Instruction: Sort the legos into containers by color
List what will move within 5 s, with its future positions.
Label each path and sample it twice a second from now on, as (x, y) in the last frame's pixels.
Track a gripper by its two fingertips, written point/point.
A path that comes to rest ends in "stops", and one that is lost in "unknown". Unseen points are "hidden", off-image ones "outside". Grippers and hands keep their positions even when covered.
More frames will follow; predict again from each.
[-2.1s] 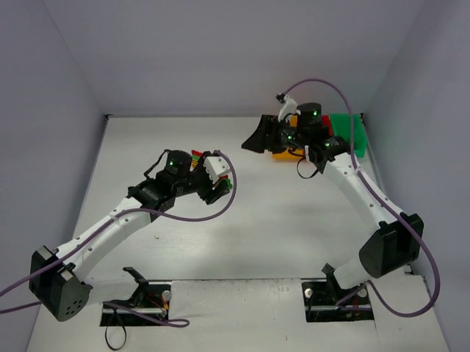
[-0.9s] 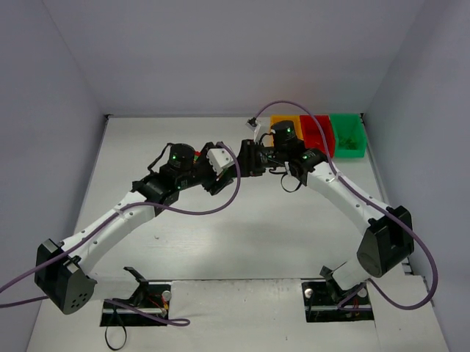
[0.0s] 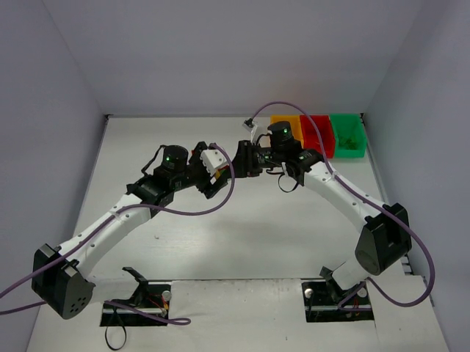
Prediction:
green lego brick: (224, 172) (224, 172) (224, 171) (225, 172) (232, 171) (241, 169) hidden hidden hidden hidden hidden
red lego brick: hidden (221, 166) (221, 166) (221, 166) (217, 167) (212, 168) (208, 168) (205, 170) (209, 168) (213, 166) (215, 168)
yellow lego brick: (217, 175) (216, 172) (215, 170) (215, 170) (213, 172) (210, 176) (207, 177) (204, 180) (207, 177) (211, 173) (213, 174)
robot's left gripper: (216, 164)/(227, 181) (215, 166)/(224, 181) (216, 166)/(225, 181) (217, 167)/(225, 181) (218, 171)/(225, 183) (206, 172)/(215, 182) (204, 172)/(213, 184) (199, 176)/(209, 188) (203, 177)/(212, 189) (209, 169)/(217, 182) (211, 169)/(219, 182)
robot's right gripper: (223, 176)/(227, 176) (222, 175)/(226, 174) (222, 174)/(225, 174) (222, 175)/(225, 174) (223, 177)/(227, 177) (237, 170)/(240, 171) (330, 121)/(335, 124) (348, 127)/(359, 135) (321, 107)/(334, 114) (231, 153)/(242, 154) (212, 166)/(221, 165)

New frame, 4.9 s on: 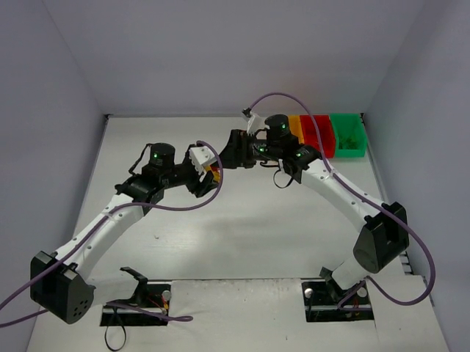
red lego brick: (215, 168) (215, 168) (240, 152) hidden (316, 138) hidden hidden (318, 138) (318, 138) hidden hidden
yellow lego brick: (213, 174) (213, 175) (211, 175) (205, 173) (205, 171) (209, 169) (214, 171) (217, 173) (239, 153) (266, 128) hidden
robot's left gripper: (211, 169)/(218, 182) (212, 170)/(219, 183) (207, 172)/(215, 183) (203, 174)/(212, 184) (204, 174)/(213, 185) (207, 168)/(216, 179) (214, 168)/(222, 180) (214, 168)/(223, 180) (205, 167)/(219, 181) (188, 181)/(205, 190) (183, 180)/(201, 184)
robot's right gripper: (212, 165)/(222, 165) (211, 168)/(216, 168) (227, 158)/(231, 158) (305, 119)/(311, 121) (308, 126)/(321, 132) (244, 127)/(258, 127) (214, 166)/(226, 164) (211, 174)/(215, 173) (231, 158)/(235, 157) (276, 127)/(282, 127) (282, 123)/(296, 124)

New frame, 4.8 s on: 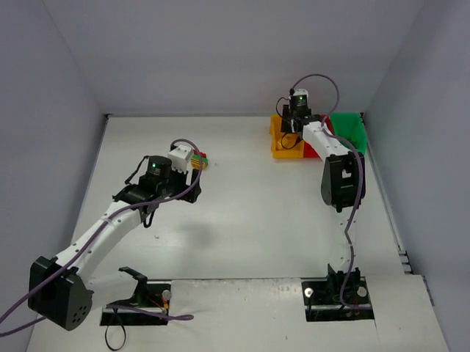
red lego brick: (199, 154) (199, 154) hidden hidden hidden (208, 149) (211, 157) (212, 149) (245, 133) (309, 114) hidden
green lego brick: (200, 158) hidden hidden hidden hidden hidden (206, 162) (206, 166) (205, 174) (204, 176) (204, 172)
green lego brick: (203, 161) hidden hidden hidden hidden (209, 160) (212, 168) (209, 172) (209, 180) (209, 183) (209, 178)
robot's left gripper: (182, 184)/(200, 190) (188, 160)/(207, 164) (187, 165)/(205, 168) (191, 161)/(208, 165) (196, 162)/(207, 165) (198, 155)/(208, 164) (205, 159)/(214, 171) (204, 159)/(212, 173) (203, 176)/(211, 187) (203, 176)/(212, 187) (203, 173)/(211, 184)
robot's right gripper: (284, 128)/(290, 128) (280, 125)/(294, 126) (271, 139)/(287, 140) (270, 156)/(285, 157) (265, 159)/(279, 160) (242, 154)/(254, 155) (208, 160)/(218, 159) (205, 162)/(209, 162) (250, 134)/(255, 135) (310, 128)/(316, 131) (304, 123)/(318, 129)

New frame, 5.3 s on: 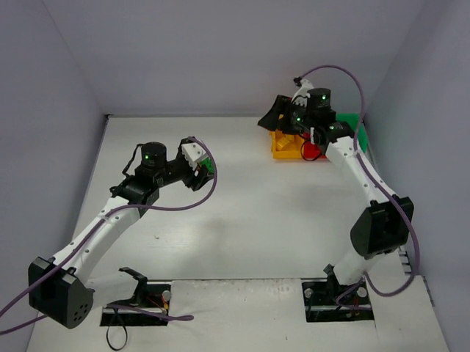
green lego brick: (206, 162) (208, 163) hidden hidden hidden (209, 172) stops
green lego brick: (209, 168) (210, 169) (211, 173) (212, 175) (212, 175) stops
robot's left gripper: (205, 160)/(214, 173) (208, 160)/(215, 174) (207, 162)/(215, 176) (205, 163)/(215, 180) (205, 163)/(215, 181) (207, 166)/(215, 180) (207, 170)/(214, 184) stops
robot's right gripper: (260, 123)/(271, 125) (214, 155)/(224, 154) (200, 167)/(209, 166) (200, 167)/(205, 167) (200, 168)/(204, 167) (202, 169)/(206, 168) (204, 166)/(209, 165) stops

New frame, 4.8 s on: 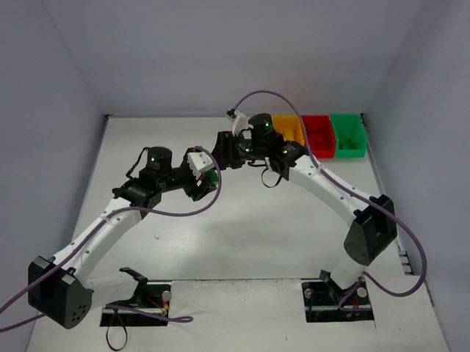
green lego brick: (211, 173) (211, 173) hidden (239, 144) (280, 141) (345, 136) stops
green lego brick: (213, 178) (214, 178) (216, 178) (215, 178) (211, 179) (209, 177) (209, 173) (210, 169) (211, 172) (212, 173) (237, 157)
yellow striped lego brick: hidden hidden hidden (203, 175) (201, 175) (198, 175) (200, 169) (201, 164) (202, 166) (202, 166) (206, 168)
robot's right gripper: (202, 167)/(210, 166) (202, 170)/(210, 168) (204, 170)/(209, 169) (223, 158)/(227, 157) (298, 123)/(303, 125) (343, 125)/(352, 131) (317, 111)/(330, 118) (222, 155)/(235, 154) (205, 166)/(216, 163) (205, 169)/(209, 168) (236, 148)/(240, 148)

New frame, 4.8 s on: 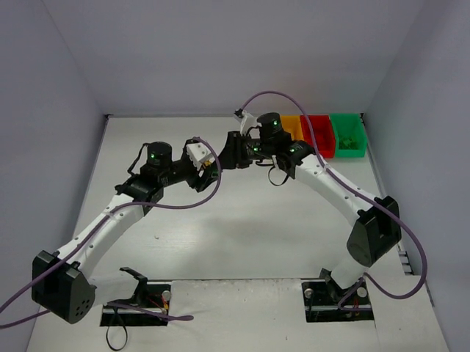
green lego brick: (214, 170) (284, 130) (343, 139) (347, 139) (347, 139) (347, 139) (347, 139) (347, 139) (347, 139) (348, 139) hidden
yellow striped lego brick: (207, 165) (203, 175) (202, 174) (202, 174) (205, 173) (209, 176) hidden (258, 134) (282, 124) (286, 131) (286, 132)
robot's left gripper: (208, 162)/(217, 174) (202, 171)/(211, 183) (203, 172)/(212, 182) (203, 173)/(212, 184) (204, 168)/(212, 181) (208, 168)/(215, 183) (206, 167)/(213, 181) (200, 164)/(214, 182) (178, 179)/(199, 187) (165, 191)/(188, 194) (167, 176)/(191, 178)
robot's right gripper: (214, 166)/(218, 165) (276, 127)/(281, 128) (343, 127)/(348, 130) (336, 122)/(350, 129) (247, 139)/(259, 139) (204, 168)/(214, 164) (196, 176)/(200, 175) (217, 159)/(222, 157) (281, 120)/(287, 120) (280, 121)/(296, 123) (298, 117)/(324, 120)

